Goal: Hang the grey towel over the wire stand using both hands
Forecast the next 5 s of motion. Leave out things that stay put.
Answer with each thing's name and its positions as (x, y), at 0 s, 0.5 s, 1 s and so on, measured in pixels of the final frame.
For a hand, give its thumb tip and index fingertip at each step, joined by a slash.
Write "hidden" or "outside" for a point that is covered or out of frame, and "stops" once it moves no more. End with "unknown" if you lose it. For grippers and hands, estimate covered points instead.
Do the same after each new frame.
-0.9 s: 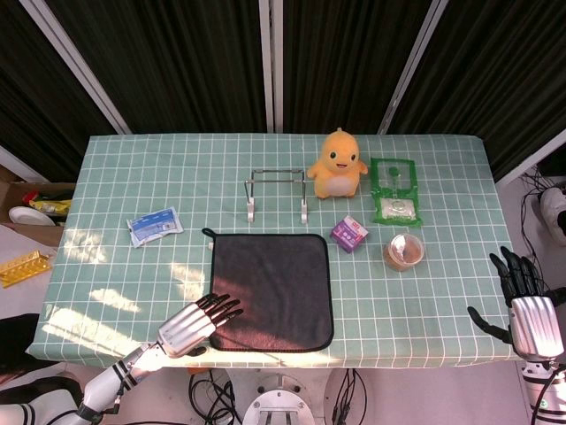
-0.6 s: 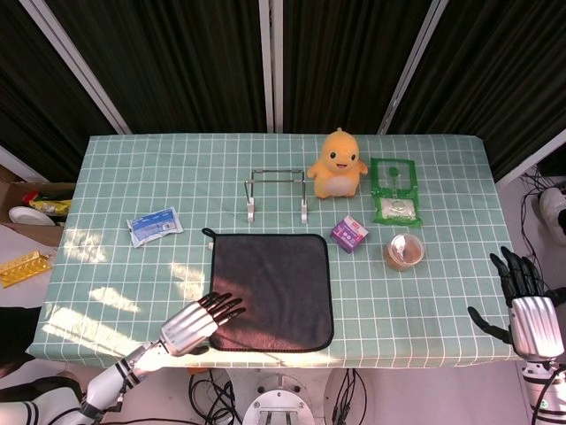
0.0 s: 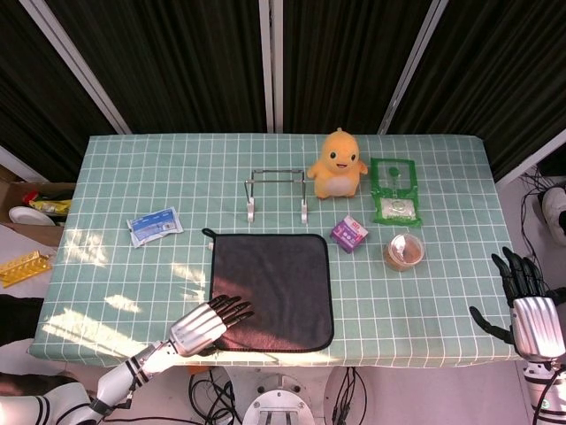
grey and blue towel: (272, 292) (272, 291) (272, 290) (272, 290) (274, 287) (277, 283) (280, 278) (281, 276) (281, 273) (280, 265) (273, 247)
left robot hand: (222, 346)/(253, 313) (227, 339)/(251, 314) (227, 334)/(243, 315) (228, 332)/(241, 317) (235, 325)/(247, 309) (247, 306)/(256, 290) (250, 290)/(259, 273) (249, 283)/(256, 268) (247, 281)/(252, 267) (236, 274)/(241, 260) (219, 247)/(225, 229)
right robot hand: (471, 308)/(493, 255) (471, 308)/(492, 255) (470, 307)/(491, 254) (468, 308)/(488, 256) (424, 330)/(423, 277) (371, 342)/(356, 293) (341, 351)/(322, 302) (324, 344)/(309, 303) (324, 336)/(319, 313) (331, 306)/(330, 291) (331, 255)/(329, 240)

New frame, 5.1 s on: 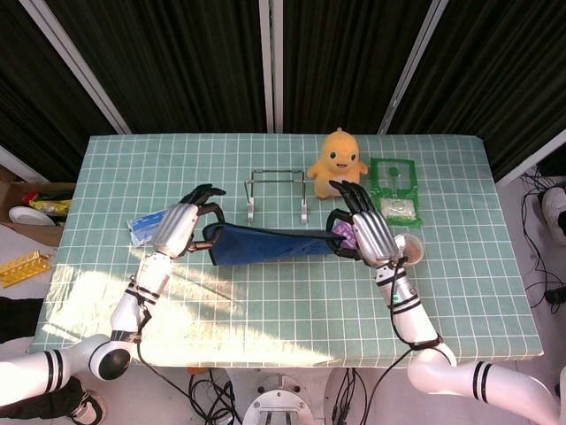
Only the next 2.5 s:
grey and blue towel: (272, 243) (272, 212) (271, 192) (272, 180) (272, 191) (275, 198)
left robot hand: (215, 241)/(222, 222) (222, 195)/(229, 179) (217, 167)/(223, 153) (212, 157)/(214, 136) (210, 151)/(202, 113) (212, 140)/(191, 94)
right robot hand: (331, 243)/(328, 228) (322, 193)/(320, 179) (318, 159)/(319, 143) (313, 139)/(318, 113) (301, 146)/(316, 87) (312, 145)/(328, 80)

